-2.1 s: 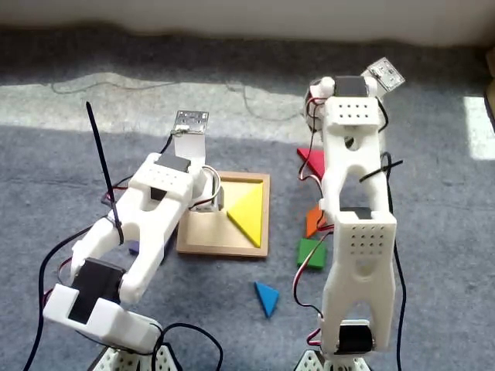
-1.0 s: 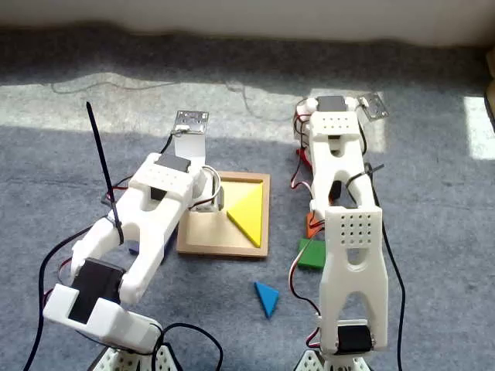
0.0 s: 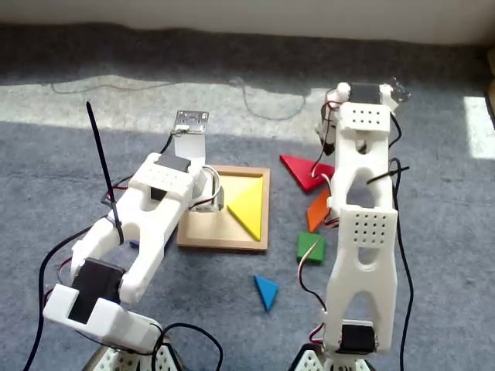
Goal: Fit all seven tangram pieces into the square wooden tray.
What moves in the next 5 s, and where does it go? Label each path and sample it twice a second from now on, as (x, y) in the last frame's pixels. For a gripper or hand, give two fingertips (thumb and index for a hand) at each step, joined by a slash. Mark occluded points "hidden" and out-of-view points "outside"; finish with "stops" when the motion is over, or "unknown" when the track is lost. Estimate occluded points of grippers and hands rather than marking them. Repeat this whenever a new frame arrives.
red large triangle: (308, 170) (308, 170) (308, 170) (308, 170) (308, 169) (308, 166) (301, 154) (271, 110) stops
left gripper: (220, 204)/(209, 204) (216, 202)/(205, 203) (213, 201)/(202, 201) (212, 200)/(200, 201) (212, 200)/(200, 201) (212, 200)/(200, 201) (212, 200)/(200, 201) (210, 197)/(198, 199) (198, 186)/(186, 189) (185, 185)/(173, 189) (177, 185)/(166, 189)
right gripper: (327, 150)/(360, 150) (327, 163)/(359, 152) (326, 176)/(358, 154) (315, 183)/(346, 157) (303, 192)/(331, 164) (304, 187)/(332, 160) (305, 186)/(333, 159) (306, 179)/(333, 154) (294, 157)/(320, 139) (273, 122)/(299, 113) (261, 99)/(286, 96)

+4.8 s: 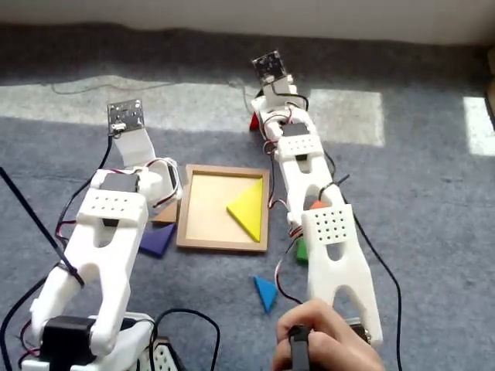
red large triangle: (271, 111) (272, 113) (272, 113) (271, 111) (275, 119) (292, 149) (305, 172) (312, 182) (315, 186) (317, 197) (324, 220)
green square: (310, 248) (310, 248) (310, 248) (310, 248) (310, 248) (310, 248) (310, 249) (310, 249) (309, 250) (310, 252) (309, 259)
right gripper: (261, 100)/(285, 97) (265, 111)/(291, 103) (269, 117)/(294, 106) (262, 103)/(287, 95) (266, 120)/(291, 108) (278, 144)/(303, 129) (287, 153)/(312, 140) (294, 153)/(320, 143) (294, 157)/(320, 149) (297, 175)/(324, 169) (307, 203)/(334, 193)
human hand: (275, 363)/(281, 334) (300, 369)/(296, 352) outside (280, 369)/(286, 348) outside outside outside outside outside outside outside

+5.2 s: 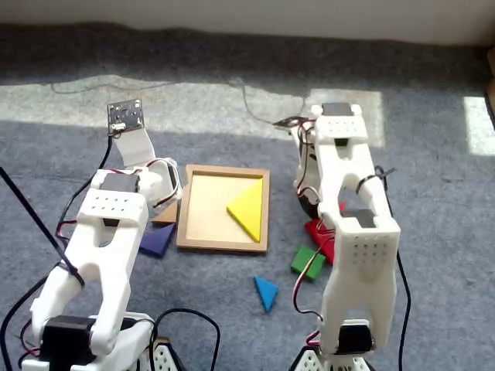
red large triangle: (328, 231) (329, 234) (329, 234) (336, 240) (343, 247) (347, 252) stops
orange parallelogram: hidden (352, 234) hidden hidden hidden (374, 249) (377, 250) (377, 250) (377, 250) stops
right gripper: (312, 216)/(340, 203) (318, 226)/(346, 212) (306, 210)/(335, 221) (312, 217)/(342, 230) (319, 225)/(349, 239) (322, 235)/(354, 247) (320, 250)/(356, 252) (320, 257)/(358, 253) stops

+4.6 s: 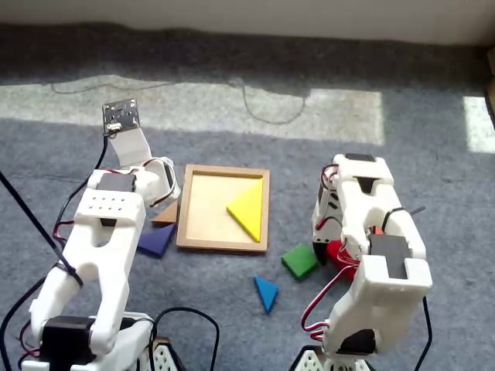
red large triangle: (349, 254) (348, 252) (346, 249) (346, 247) (346, 247) (345, 247) (341, 250) (337, 254) stops
left gripper: (176, 182)/(164, 186) (176, 182)/(164, 186) (176, 182)/(164, 186) (176, 182)/(164, 186) (176, 182)/(164, 186) (176, 182)/(164, 186) (176, 182)/(164, 186) (170, 182)/(158, 186) (145, 177)/(133, 181) (131, 175)/(118, 180) (113, 214)/(100, 222)
right gripper: (322, 261)/(360, 252) (321, 258)/(359, 250) (320, 238)/(356, 237) (318, 230)/(354, 234) (317, 236)/(353, 240) (317, 238)/(353, 241) (310, 230)/(347, 232) (306, 226)/(342, 224) (322, 254)/(357, 242) (321, 269)/(353, 251) (321, 267)/(351, 248)

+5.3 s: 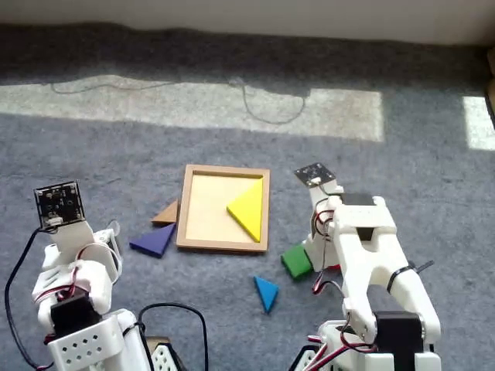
red large triangle: (336, 252) (337, 254) (341, 252) (315, 234) (290, 216) (252, 192) (237, 186) (231, 184) stops
right gripper: (317, 267)/(348, 247) (312, 267)/(346, 245) (319, 260)/(344, 243) (293, 241)/(317, 224) (267, 222)/(290, 206) (239, 210)/(251, 186) (227, 210)/(234, 183) (220, 207)/(227, 181) (211, 201)/(222, 178) (221, 211)/(230, 182) (249, 184)/(269, 162)

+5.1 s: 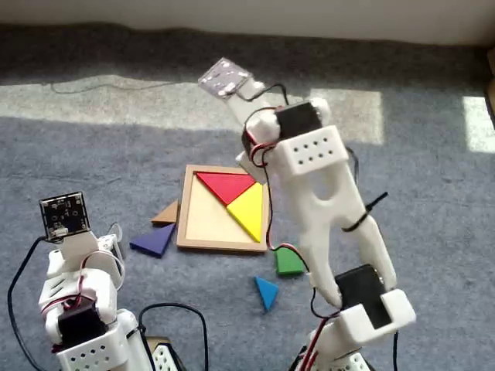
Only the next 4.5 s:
right gripper: (255, 177)/(278, 156) (270, 212)/(296, 198) (284, 248)/(314, 240) (278, 267)/(309, 259) (278, 271)/(305, 261) (275, 258)/(302, 248) (237, 241)/(261, 228) (208, 233)/(231, 217) (207, 238)/(230, 221) (203, 230)/(227, 212)

